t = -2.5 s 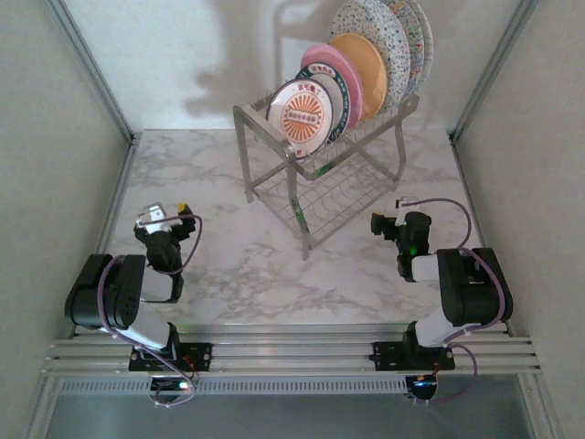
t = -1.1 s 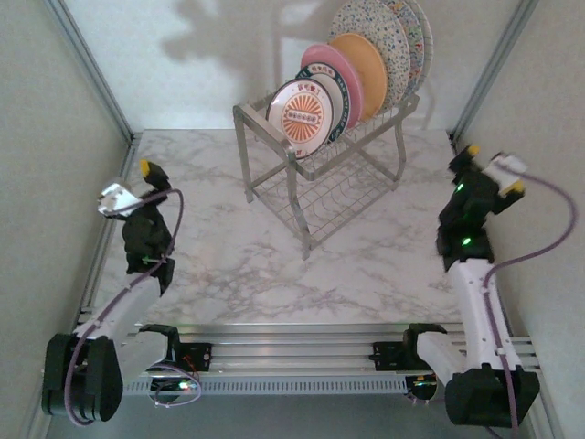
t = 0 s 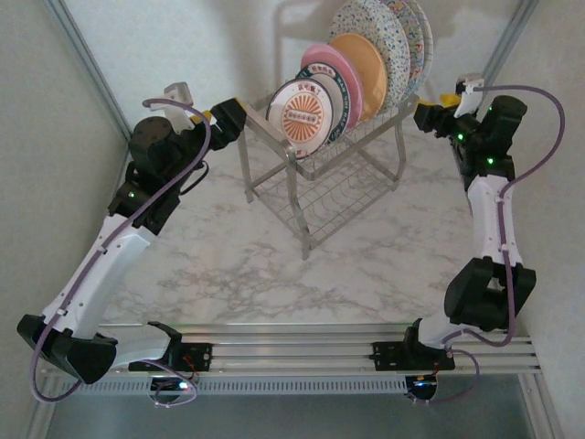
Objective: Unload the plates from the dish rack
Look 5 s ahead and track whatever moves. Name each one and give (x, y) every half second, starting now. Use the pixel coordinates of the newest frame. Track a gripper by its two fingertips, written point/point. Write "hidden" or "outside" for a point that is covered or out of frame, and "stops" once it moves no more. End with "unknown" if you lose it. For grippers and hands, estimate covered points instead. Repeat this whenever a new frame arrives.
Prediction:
cream plaid plate: (392, 43) (392, 43) (392, 43) (392, 43) (393, 42) (394, 39) (398, 30) (409, 18) (433, 10) (465, 5) (457, 3)
robot's left gripper: (210, 112)/(238, 101) (217, 99)/(244, 92) (220, 99)/(247, 92) (221, 99)/(247, 91) (221, 99)/(247, 91) (221, 98)/(247, 91) (221, 97)/(247, 90) (221, 97)/(247, 90) (222, 97)/(247, 90) (229, 91)/(252, 82) (253, 76)/(268, 61)
robot's right gripper: (418, 103)/(440, 98) (421, 86)/(437, 81) (422, 75)/(434, 72) (414, 70)/(424, 67) (408, 66)/(415, 64) (409, 64)/(411, 63) (412, 54)/(415, 54) (422, 46)/(424, 45) (458, 24)/(460, 23) outside outside

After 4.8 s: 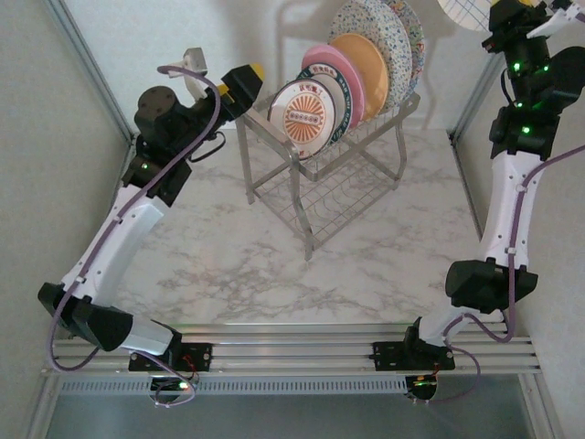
cream plaid plate: (484, 2) (386, 5) (307, 20) (275, 18) (242, 16) (211, 29) (182, 104) (179, 149) (191, 168) (195, 168) (198, 168)
robot's left gripper: (244, 82)/(261, 69) (264, 75)/(275, 56) (267, 69)/(270, 50) (266, 61)/(267, 51) (259, 51)/(259, 50) (195, 44)/(195, 43) (163, 131)/(163, 129) (179, 178)/(179, 176) (190, 186)/(190, 185) (193, 186)/(193, 185) (195, 189)/(194, 178)
robot's right gripper: outside outside (334, 28)/(335, 29) (316, 36)/(317, 37) (308, 36)/(314, 45) (308, 68)/(324, 63) (279, 135)/(301, 102) (256, 175)/(278, 136) (255, 172)/(279, 135) (254, 169)/(279, 133) (253, 166)/(278, 130)

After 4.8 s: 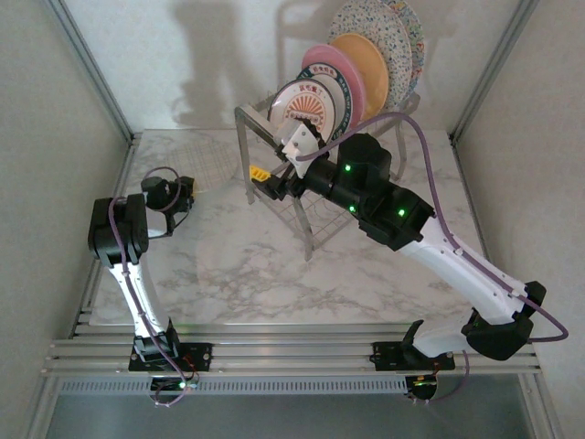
robot's left gripper: (194, 186)/(194, 181) (193, 191)/(193, 176) (188, 206)/(189, 184) (177, 191)/(177, 167) (181, 122)/(188, 99) (225, 95)/(239, 84) (243, 91)/(258, 83) (244, 88)/(258, 80) (245, 86)/(260, 78) stops
robot's right gripper: (253, 166)/(278, 131) (253, 166)/(279, 130) (255, 163)/(282, 127) (314, 92)/(357, 64) (450, 35)/(495, 39) (439, 53)/(463, 49) (419, 59)/(435, 53) (410, 58)/(422, 53) (398, 59)/(406, 56) (394, 59)/(396, 58) (396, 57)/(398, 56)

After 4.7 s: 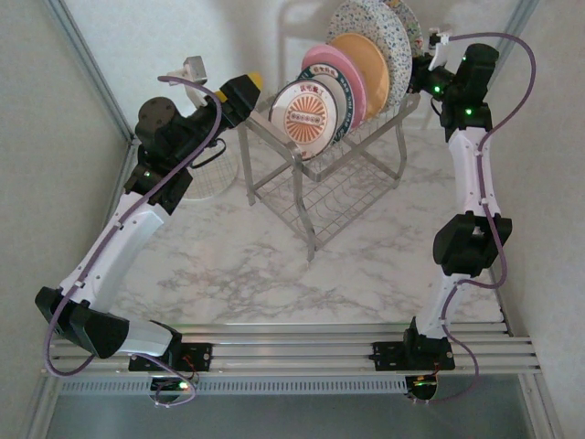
multicolored squiggle plate: (381, 44) (387, 38) (401, 27) (430, 15) (456, 11) (414, 18) (358, 30) (341, 31) (274, 21) (191, 48) (184, 135)
robot's left gripper: (245, 86)/(260, 77) (245, 77)/(258, 70) (241, 54)/(252, 51) (246, 52)/(256, 51) (268, 56)/(277, 52) (309, 62)/(316, 51) (320, 68)/(325, 57) (318, 58)/(318, 56) (266, 41)/(266, 39) (189, 80)/(189, 78) (183, 157)/(183, 155)
robot's right gripper: (394, 59)/(397, 58) (398, 54)/(401, 53) (413, 35)/(416, 35) (447, 11)/(451, 11) outside (453, 6)/(454, 7) (380, 33)/(381, 34) (368, 37)/(369, 38) (348, 58)/(363, 58) (309, 134)/(334, 103) (292, 161)/(315, 124)

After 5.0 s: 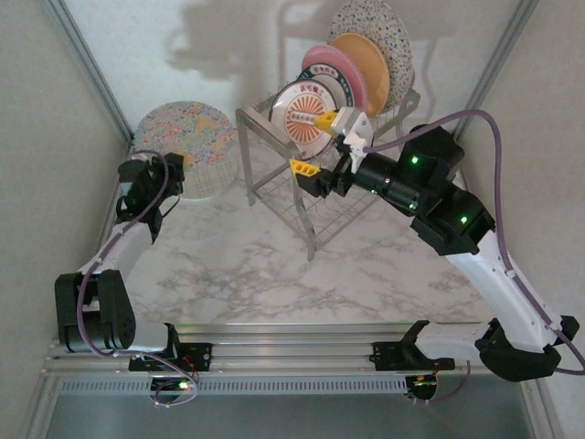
multicolored squiggle plate: (184, 135) (188, 160) (192, 162) (197, 165) (197, 165) (197, 167) stops
robot's left gripper: (183, 158)/(183, 156) (187, 178)/(187, 176) (191, 181)/(191, 179) (193, 179)/(193, 178) (193, 181)/(193, 175) (191, 183)/(192, 168) (191, 192)/(193, 176) (190, 192)/(193, 175) (190, 194)/(194, 177) (189, 198)/(194, 177) (183, 188)/(189, 166)
robot's right gripper: (291, 161)/(314, 124) (273, 166)/(298, 128) (262, 158)/(287, 121) (261, 156)/(287, 119) (260, 156)/(287, 120) (260, 156)/(287, 120) (260, 156)/(287, 120) (263, 155)/(290, 118) (264, 154)/(292, 118) (266, 153)/(295, 117) (303, 113)/(342, 83)

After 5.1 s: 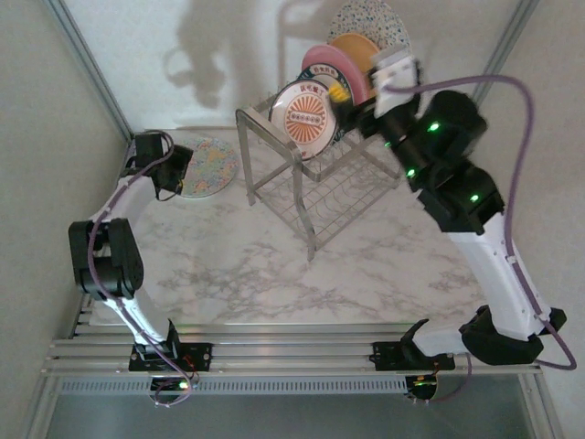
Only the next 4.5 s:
white speckled plate: (370, 54) (370, 54) (370, 54) (370, 54) (370, 54) (369, 53) (369, 52) (374, 47) (399, 29) (430, 15)
robot's left gripper: (183, 180)/(190, 157) (178, 125)/(186, 102) (215, 95)/(229, 83) (223, 92)/(237, 83) (217, 61)/(230, 55) (220, 57)/(233, 51) (220, 56)/(233, 50) (220, 55)/(233, 50) (220, 54)/(232, 49) (249, 59)/(261, 53)
robot's right gripper: (336, 85)/(380, 62) (423, 34)/(464, 33) (397, 45)/(426, 36) (395, 47)/(415, 41) (392, 47)/(408, 42) (391, 44)/(401, 41) (393, 36)/(394, 35) (399, 29)/(401, 28) (421, 10)/(423, 9) outside

